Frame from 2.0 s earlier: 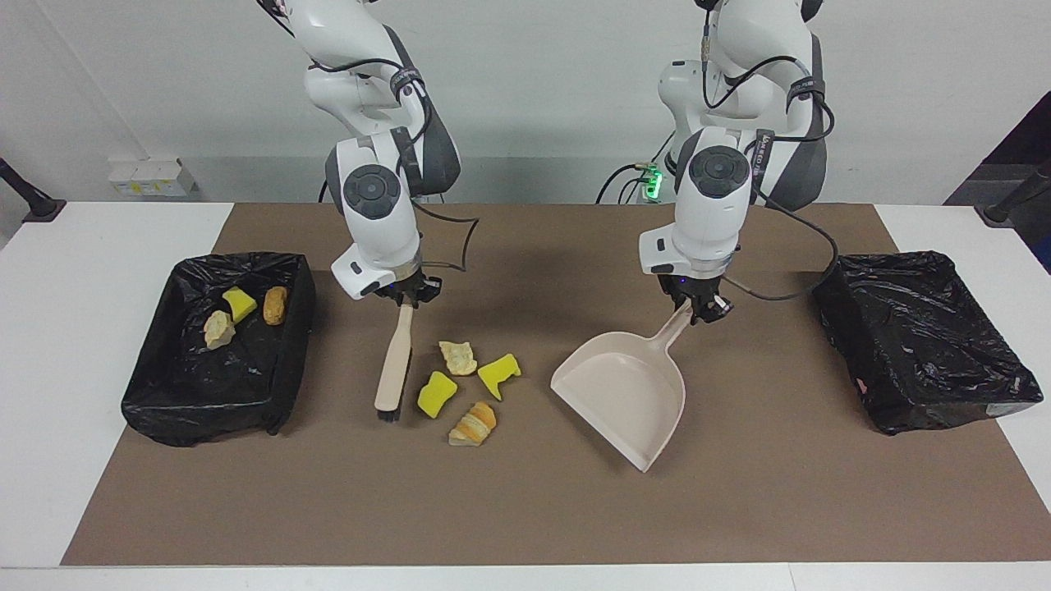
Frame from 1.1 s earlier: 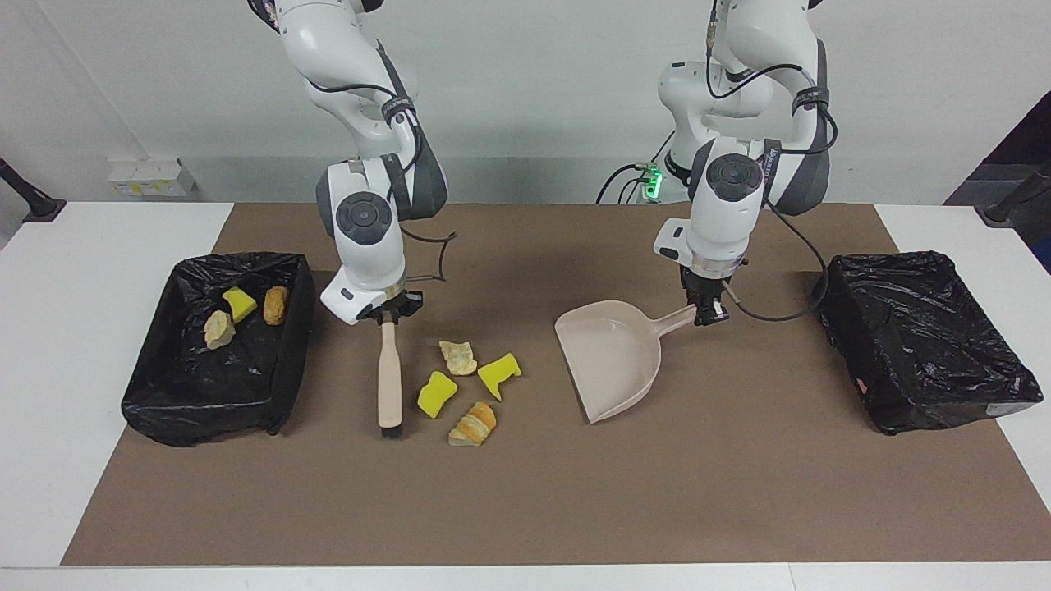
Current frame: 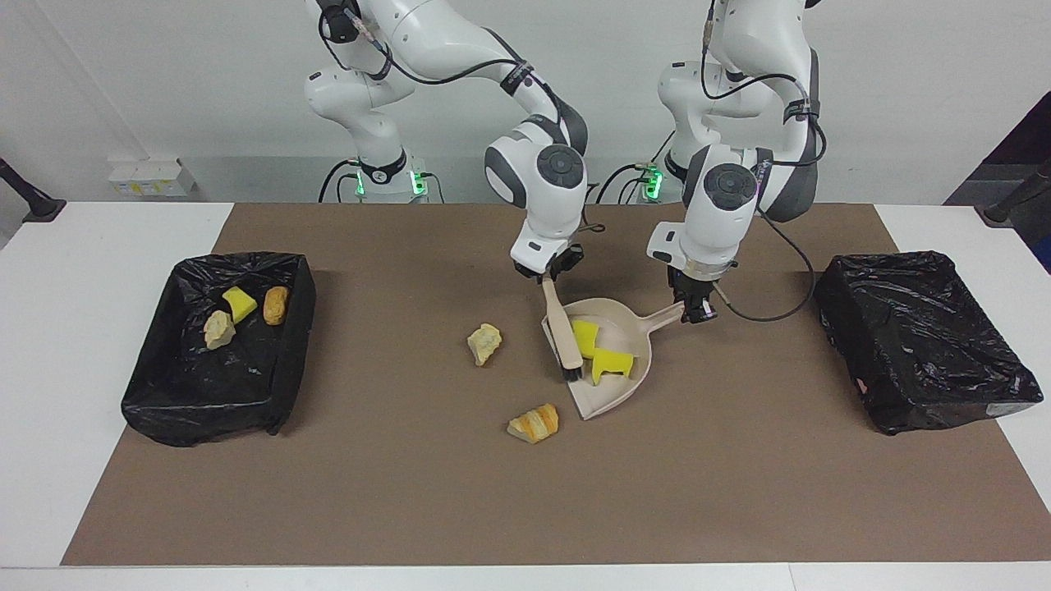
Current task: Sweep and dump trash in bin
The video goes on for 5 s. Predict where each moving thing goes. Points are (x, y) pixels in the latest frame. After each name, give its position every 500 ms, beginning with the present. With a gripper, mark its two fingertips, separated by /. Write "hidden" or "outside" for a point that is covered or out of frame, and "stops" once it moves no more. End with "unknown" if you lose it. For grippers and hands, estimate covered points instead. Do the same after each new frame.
beige hand brush: (562, 328) (500, 307) (522, 308) (546, 309) (550, 318) (486, 381) (502, 421) (554, 370) (560, 344) (531, 316) (542, 263)
beige dustpan: (603, 351) (603, 351) (603, 351) (603, 351) (603, 351) (603, 351) (609, 362) (609, 363) (610, 363) (626, 365) (715, 359)
yellow sponge chunk: (583, 337) (586, 332) (600, 332) (614, 332) (617, 339) (617, 340) (620, 347) (621, 347) (619, 346) (634, 348) (720, 339)
notched yellow sponge piece: (611, 364) (613, 361) (615, 363) (617, 364) (616, 372) (616, 373) (626, 382) (634, 377) (636, 377) (653, 378) (745, 370)
pale cream food scrap: (483, 343) (483, 343) (531, 336) (579, 329) (589, 327) (590, 327) (591, 337) (591, 338) (590, 339) (605, 342) (686, 335)
orange striped croissant piece: (534, 424) (534, 424) (534, 424) (534, 424) (534, 424) (534, 424) (534, 424) (591, 396) (606, 388) (622, 390) (716, 387)
robot's left gripper: (679, 309)/(687, 321) (680, 309)/(687, 321) (680, 309)/(687, 321) (680, 309)/(688, 321) (681, 309)/(688, 321) (680, 309)/(688, 321) (675, 308)/(686, 319) (676, 307)/(686, 319) (676, 307)/(686, 319) (680, 311)/(691, 322) (756, 300)/(769, 311)
robot's right gripper: (541, 280)/(552, 278) (493, 257)/(506, 257) (448, 275)/(460, 276) (531, 267)/(542, 266) (542, 272)/(554, 271) (467, 333)/(479, 331) (467, 372)/(480, 369) (522, 324)/(533, 320) (528, 301)/(540, 298) (498, 256)/(511, 254) (526, 207)/(537, 206)

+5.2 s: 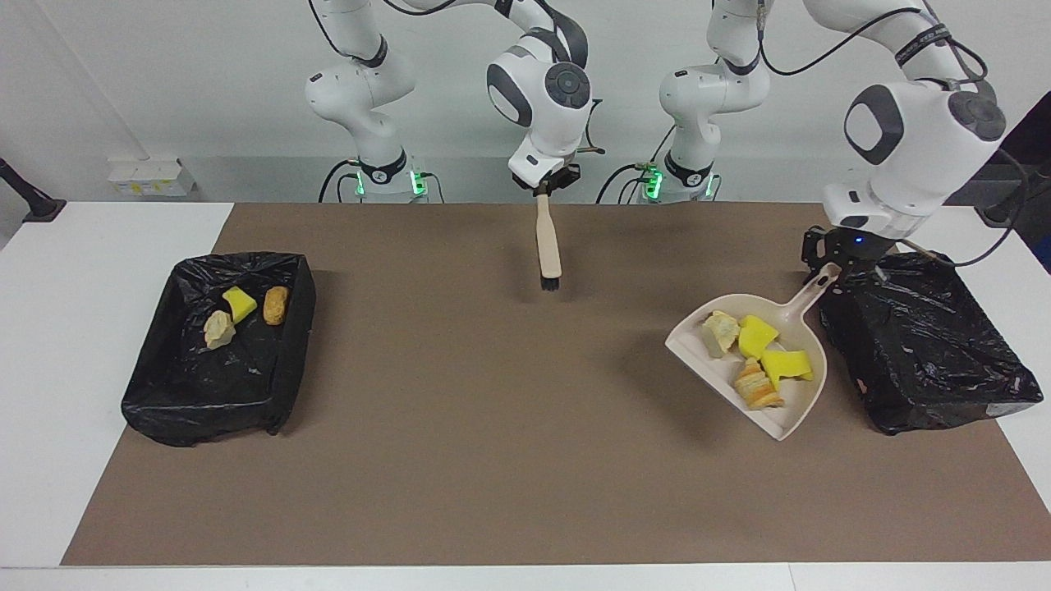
beige dustpan: (754, 356) (888, 326) (973, 302) (987, 299) (995, 296) (1006, 292) (1007, 289) (984, 294) (880, 325) (734, 356) (625, 383)
yellow sponge chunk: (757, 335) (879, 307) (967, 282) (988, 280) (965, 282) (937, 280) (925, 286) (908, 292) hidden (908, 292) (908, 292)
notched yellow sponge piece: (785, 366) (920, 332) (1009, 306) (1021, 310) (994, 327) (953, 341) (943, 338) (952, 337) hidden (956, 335) (956, 335)
pale cream food scrap: (721, 332) (844, 308) (930, 286) (945, 280) (928, 294) (908, 318) (908, 320) (906, 322) hidden (906, 322) (906, 322)
orange striped croissant piece: (757, 386) (896, 354) (981, 327) (978, 325) (930, 313) (879, 290) (870, 292) (870, 292) hidden (872, 294) (872, 294)
robot's left gripper: (810, 284)/(825, 295) (948, 243)/(967, 252) (1016, 221)/(1036, 229) outside outside outside outside outside (988, 231)/(1011, 242) (772, 262)/(790, 270) (610, 292)/(627, 296)
robot's right gripper: (536, 194)/(547, 194) (550, 202)/(561, 202) (556, 210)/(566, 211) (553, 212)/(571, 213) (533, 235)/(574, 239) (443, 207)/(490, 212) (336, 186)/(389, 195) (285, 185)/(343, 192) (281, 187)/(339, 194) (275, 186)/(333, 194) (264, 190)/(323, 200)

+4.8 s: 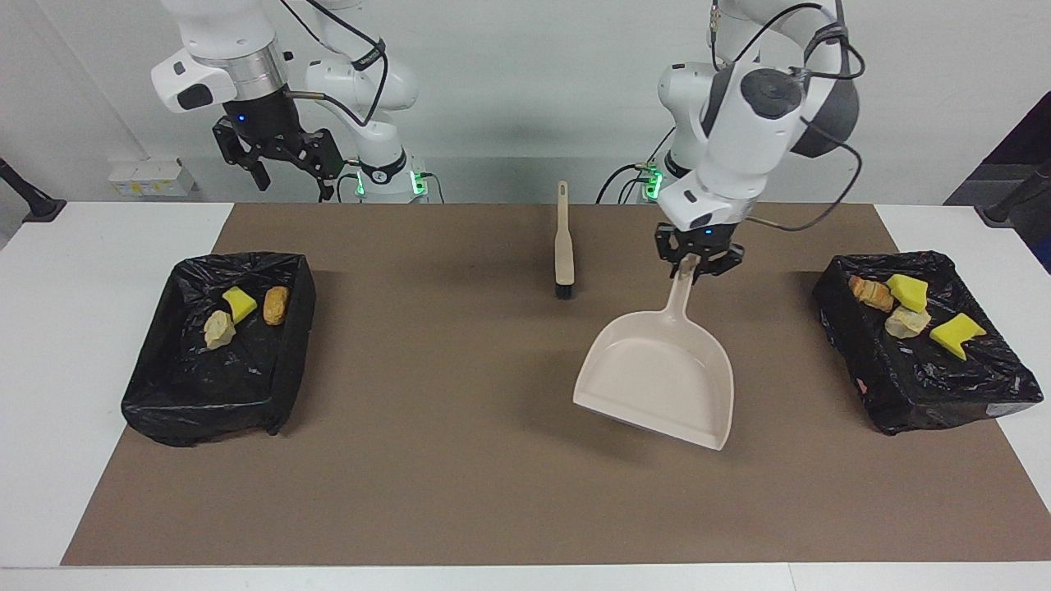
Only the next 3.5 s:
beige dustpan: (659, 373) (582, 395) (577, 389) stops
robot's left gripper: (678, 276)/(696, 281) (572, 309)/(588, 311) (569, 308)/(584, 309) (558, 304)/(596, 304) (616, 324)/(661, 321) (722, 279)/(772, 281) (780, 223)/(837, 223) (800, 207)/(857, 206)

